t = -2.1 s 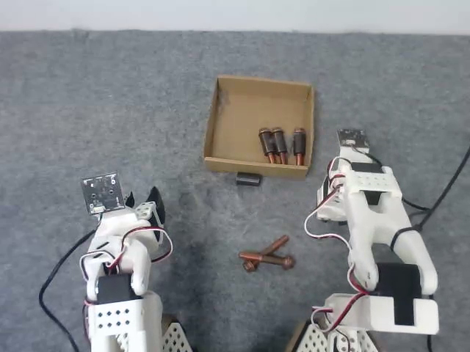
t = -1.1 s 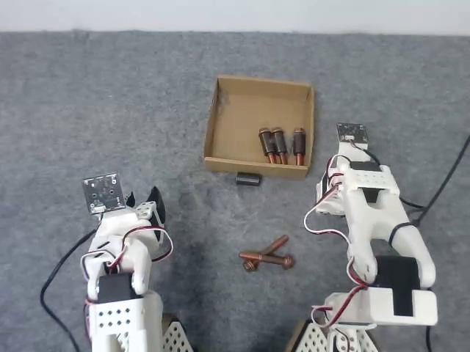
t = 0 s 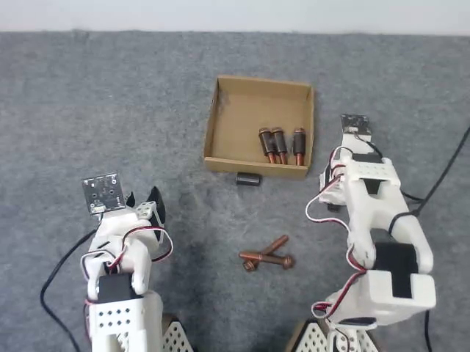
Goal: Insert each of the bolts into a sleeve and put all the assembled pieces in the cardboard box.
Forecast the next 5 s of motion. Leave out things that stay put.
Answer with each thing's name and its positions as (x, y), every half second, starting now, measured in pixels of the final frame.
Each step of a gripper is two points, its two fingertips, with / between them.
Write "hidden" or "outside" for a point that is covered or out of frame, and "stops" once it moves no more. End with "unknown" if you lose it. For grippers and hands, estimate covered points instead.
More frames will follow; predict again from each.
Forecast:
left gripper: (131, 192)/(154, 186) (131, 192)/(154, 186) (134, 193)/(157, 189) (149, 184)/(174, 185) (194, 193)/(215, 204) (233, 229)/(241, 249) (251, 246)/(253, 268) (263, 247)/(264, 267) (269, 249)/(270, 266) (271, 252)/(272, 264) (266, 241)/(269, 249)
right gripper: (334, 187)/(351, 188) (332, 214)/(344, 215) (346, 222)/(358, 224) (358, 224)/(370, 227) (362, 223)/(374, 227) (368, 223)/(379, 227) (378, 224)/(390, 229) (385, 226)/(396, 231) stops

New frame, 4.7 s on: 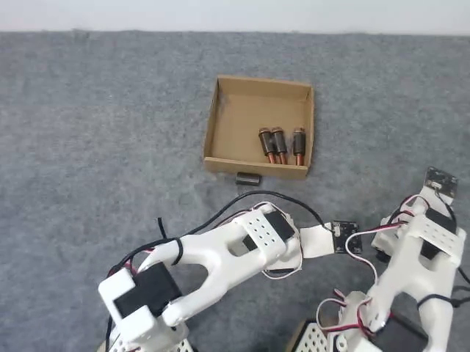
copper bolt: hidden hidden hidden hidden (117, 190) (117, 190) (118, 190) (118, 191) (118, 191) (115, 182) (121, 160)
black sleeve: hidden hidden hidden hidden hidden (282, 136) (273, 124) (244, 125) (216, 165) (209, 194) (211, 203)
left gripper: (272, 254)/(273, 263) (263, 232)/(267, 240) (235, 199)/(242, 205) (183, 193)/(191, 195) (131, 187)/(140, 184) (110, 185)/(120, 180) (110, 185)/(120, 181) (110, 186)/(120, 181) (110, 186)/(120, 181) (107, 177)/(118, 173) (114, 158)/(124, 154)
right gripper: (386, 225)/(397, 230) (386, 224)/(397, 230) (385, 224)/(396, 229) (353, 198)/(365, 200) (322, 172)/(335, 171) (288, 147)/(302, 143) (265, 125)/(281, 120) (236, 126)/(252, 120) (208, 167)/(223, 159) (201, 198)/(216, 187) (203, 207)/(218, 196)

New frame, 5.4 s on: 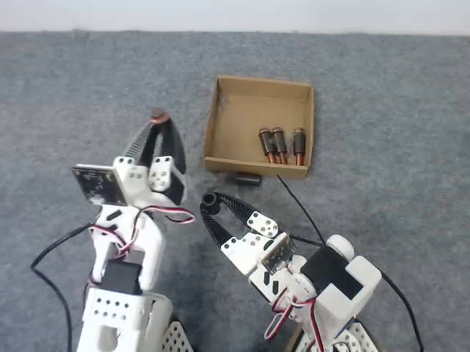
copper bolt: (160, 121) (182, 130) (193, 144) (204, 152) (209, 157) (213, 164) (220, 177) (224, 183) (228, 184) stops
black sleeve: (211, 203) (211, 203) (212, 202) (214, 201) (219, 196) (226, 191) (227, 191) stops
left gripper: (154, 122)/(166, 121) (176, 132)/(189, 131) (187, 145)/(200, 146) (197, 153)/(211, 154) (203, 157)/(216, 159) (207, 164)/(220, 166) (213, 176)/(226, 180) (217, 181)/(230, 187) (221, 182)/(249, 192) (221, 181)/(258, 194) (216, 177)/(251, 190)
right gripper: (203, 207)/(218, 196) (203, 207)/(218, 196) (204, 206)/(219, 195) (205, 204)/(221, 193) (211, 200)/(226, 189) (218, 195)/(233, 185) (220, 194)/(234, 184) (220, 194)/(234, 184) (223, 193)/(238, 184) stops

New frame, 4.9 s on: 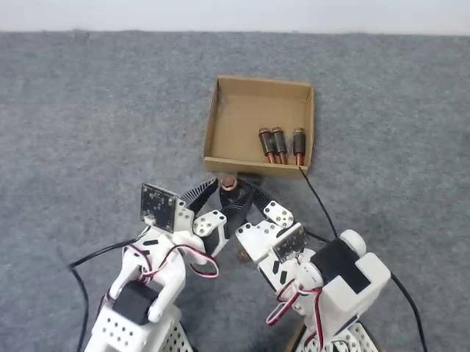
copper bolt: (229, 186) (233, 183) (250, 159) (266, 135) (266, 112) (256, 104) (254, 105) hidden hidden (254, 146) (256, 145)
black sleeve: (230, 191) (234, 188) (250, 164) (267, 139) (266, 116) (256, 106) (254, 105) hidden hidden (254, 142) hidden
left gripper: (217, 178)/(253, 191) (213, 175)/(239, 184) (176, 182)/(194, 188) (138, 190)/(148, 191) (126, 194)/(132, 194) stops
right gripper: (223, 192)/(239, 183) (227, 188)/(242, 180) (242, 163)/(258, 156) (258, 138)/(275, 131) (257, 115)/(275, 109) (248, 106)/(265, 101) (247, 111)/(261, 107) (246, 124)/(259, 121) (246, 135)/(258, 132) (246, 141)/(261, 138) (245, 139)/(262, 134)

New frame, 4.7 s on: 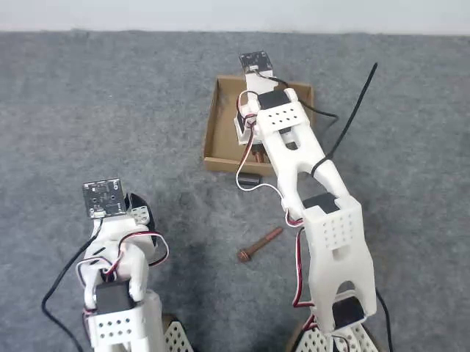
right gripper: (247, 141)/(263, 137) (245, 137)/(261, 133) (248, 161)/(265, 153) (248, 172)/(261, 161) (248, 183)/(257, 169) (248, 191)/(253, 175) (245, 187)/(250, 171) (244, 183)/(248, 170) (246, 180)/(249, 169) (253, 180)/(259, 170) (272, 188)/(281, 181)

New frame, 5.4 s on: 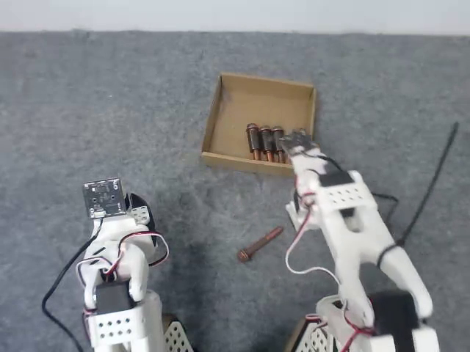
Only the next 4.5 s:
copper bolt: (259, 245) (259, 245) (259, 245) (259, 245) (259, 245) (259, 245) (259, 245) (254, 245) (248, 241) (244, 236)
left gripper: (126, 194)/(132, 194) (139, 188)/(145, 188) (156, 177)/(162, 177) (222, 221)/(229, 227) (236, 248)/(258, 268) (232, 240)/(255, 260) (238, 241)/(255, 259) (242, 240)/(250, 253) (240, 236)/(242, 246) (234, 230)/(234, 240)
right gripper: (302, 202)/(314, 197) (337, 208)/(350, 207) (343, 206)/(355, 205) stops

